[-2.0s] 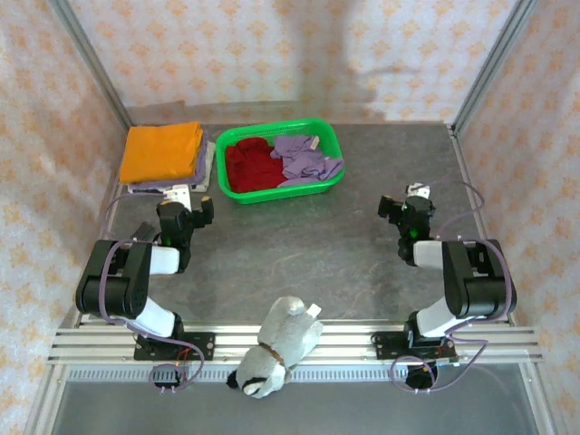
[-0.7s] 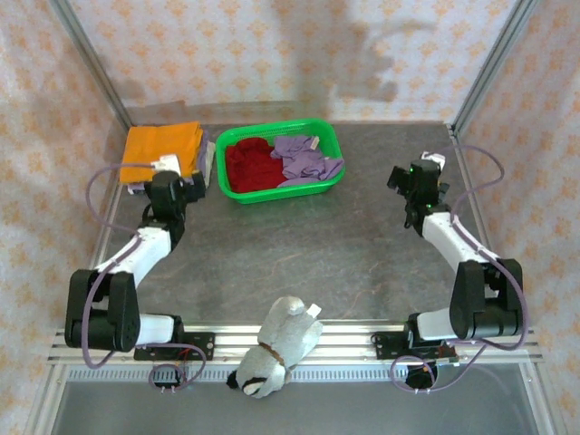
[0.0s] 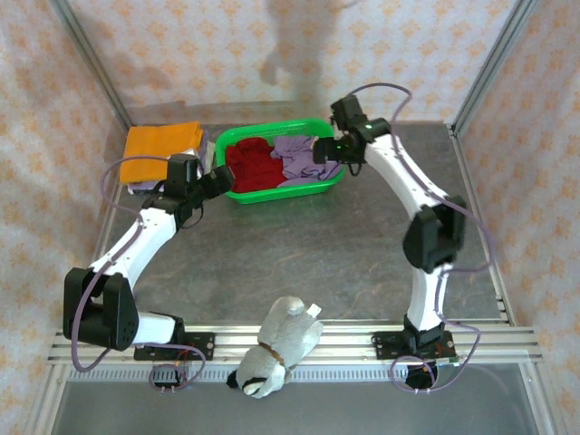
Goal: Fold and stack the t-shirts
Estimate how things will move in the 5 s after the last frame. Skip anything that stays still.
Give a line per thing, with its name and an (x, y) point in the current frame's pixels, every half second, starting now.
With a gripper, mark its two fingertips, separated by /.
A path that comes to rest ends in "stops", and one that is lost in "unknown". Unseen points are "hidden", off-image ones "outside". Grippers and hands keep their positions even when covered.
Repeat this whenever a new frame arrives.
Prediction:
green plastic basket: (279, 160) (289, 160) (331, 168) (375, 185) (389, 191) (402, 193) (416, 186) (430, 179) (436, 177) stops
red t-shirt: (255, 165) (264, 165) (305, 168) (353, 176) (370, 176) (386, 175) (400, 170) (413, 164) (421, 162) stops
purple t-shirt: (305, 160) (314, 162) (354, 173) (396, 198) (403, 211) (411, 219) (420, 210) (428, 201) (432, 198) stops
robot's left gripper: (198, 187)/(226, 175) (205, 195)/(231, 181) (232, 202)/(258, 189) (301, 204)/(325, 191) (329, 201)/(351, 187) (344, 191)/(366, 178) (298, 171)/(324, 161) (268, 186)/(297, 178) (272, 192)/(302, 184) (296, 202)/(326, 198) (296, 206)/(325, 202)
robot's right gripper: (321, 157)/(349, 156) (292, 172)/(318, 167) (351, 177)/(378, 185) (378, 211)/(405, 226) (369, 217)/(395, 236) (370, 202)/(396, 222) (352, 176)/(373, 196) (383, 154)/(400, 176) (397, 153)/(416, 175) (408, 188)/(430, 202) (419, 193)/(419, 193)

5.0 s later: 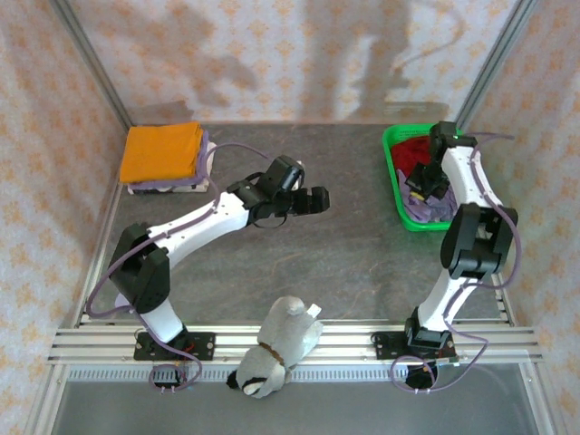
purple t-shirt: (432, 198) (423, 181) (393, 170) (352, 183) (305, 214) (305, 214) (305, 214) (305, 214) (305, 212) (295, 209) (293, 215)
robot's left gripper: (297, 205)/(325, 201) (292, 203)/(320, 199) (252, 201)/(278, 192) (226, 219)/(252, 208) (247, 226)/(268, 220) (304, 213)/(324, 215) (329, 226)/(344, 232) (328, 222)/(337, 227) (328, 218)/(328, 218) (274, 196)/(275, 196) (264, 213)/(264, 213)
robot's right gripper: (417, 195)/(417, 195) (440, 147)/(440, 147) (429, 88)/(429, 88) (282, 147)/(299, 149) (335, 187)/(352, 192) (364, 212)/(381, 218) (401, 204)/(417, 215) (398, 204)/(414, 214) (396, 202)/(411, 213) (359, 223)/(375, 232) (336, 225)/(349, 234)

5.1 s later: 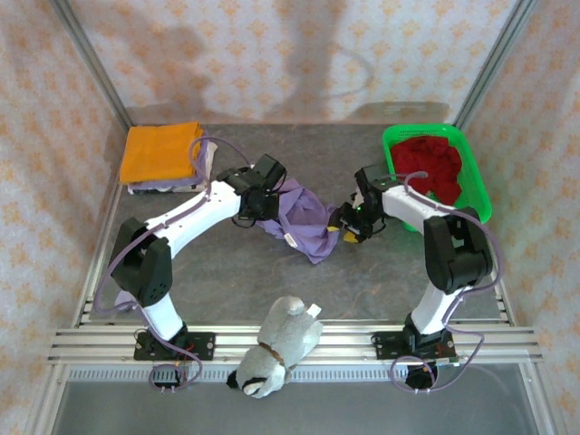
purple t-shirt: (293, 217) (289, 210) (314, 175) (270, 196) (262, 215) (263, 216) (263, 216) (263, 218) (264, 223) (276, 235) (276, 235)
robot's left gripper: (264, 212)/(264, 212) (265, 194)/(265, 194) (306, 100)/(306, 100) (226, 121)/(226, 121) (214, 185)/(214, 184) (207, 208)/(207, 208) (207, 209)/(207, 209) (199, 189)/(199, 189) (174, 181)/(174, 181) (181, 246)/(198, 237) (205, 205)/(218, 201)
robot's right gripper: (331, 229)/(344, 237) (336, 222)/(336, 222) (377, 139)/(377, 139) (262, 220)/(278, 225) (305, 196)/(323, 201) (305, 177)/(319, 177) (312, 183)/(319, 183) (329, 169)/(329, 169) (373, 188)/(373, 188) (360, 240)/(376, 242) (363, 237)/(379, 240)

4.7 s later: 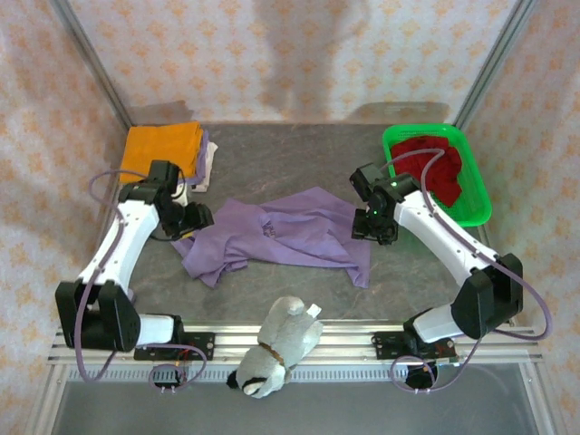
purple t-shirt: (276, 235) (276, 235) (276, 235) (276, 235) (274, 234) (274, 233) (266, 229) (259, 219) (257, 204) (255, 188) (260, 199)
robot's left gripper: (191, 232)/(209, 225) (215, 197)/(226, 194) (221, 201)/(231, 200) (227, 203)/(233, 202) (229, 192)/(229, 192) (225, 184)/(225, 184) (222, 178)/(222, 178) (199, 145)/(199, 145) (144, 82)/(144, 82) (73, 73)/(73, 73) (44, 87)/(44, 87)
robot's right gripper: (361, 237)/(377, 240) (365, 236)/(381, 239) (365, 236)/(381, 240) (368, 250)/(384, 254) (370, 277)/(384, 281) (363, 282)/(373, 286) (365, 282)/(365, 282) (376, 219)/(376, 219) (402, 158)/(402, 158) (430, 136)/(430, 136) (455, 143)/(455, 143)

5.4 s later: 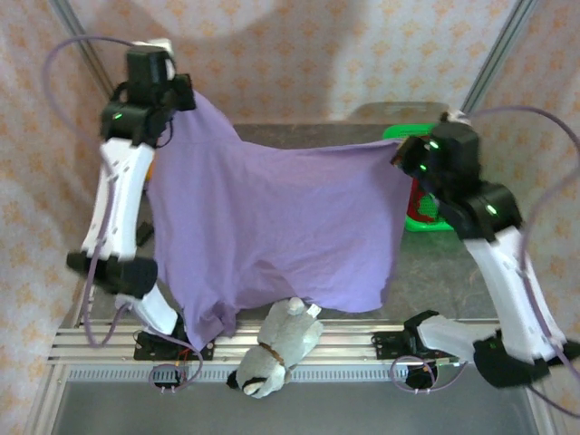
purple t-shirt: (269, 221) (280, 227) stops
robot's left gripper: (175, 85)/(175, 85) (206, 114)/(227, 113) (166, 137)/(191, 132) (167, 233)/(190, 227) (164, 249)/(183, 240) (163, 253)/(181, 244) (165, 253)/(183, 243) (166, 254)/(182, 246) (173, 262)/(185, 256) (179, 265)/(188, 260) (186, 261)/(186, 261)
robot's right gripper: (408, 144)/(408, 144) (369, 137)/(385, 144) (374, 177)/(390, 185) (381, 274)/(391, 281) (379, 294)/(384, 298) (378, 301)/(384, 305) (374, 300)/(379, 304) (381, 297)/(381, 297) (386, 293)/(386, 293) stops

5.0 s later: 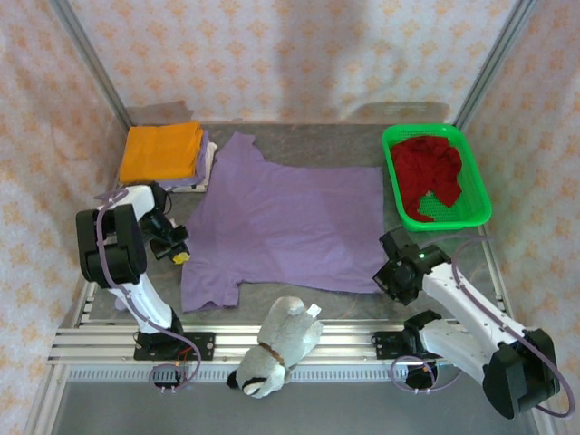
purple t-shirt: (280, 226) (281, 227) (283, 221) (284, 213) (285, 209) stops
robot's left gripper: (186, 261)/(186, 261) (186, 266)/(186, 265) (186, 243)/(187, 243) (190, 231)/(190, 231) (191, 221)/(191, 221) (194, 219)/(194, 219) (195, 218)/(195, 218) (187, 217)/(196, 210) (175, 208)/(192, 197) (173, 235)/(191, 224) (177, 257)/(196, 245)
robot's right gripper: (386, 290)/(386, 290) (392, 292)/(392, 292) (391, 272)/(391, 272) (393, 248)/(393, 248) (396, 240)/(396, 240) (395, 234)/(395, 234) (393, 231)/(393, 231) (386, 220)/(396, 227) (390, 208)/(406, 219) (371, 215)/(387, 224) (355, 223)/(371, 232)

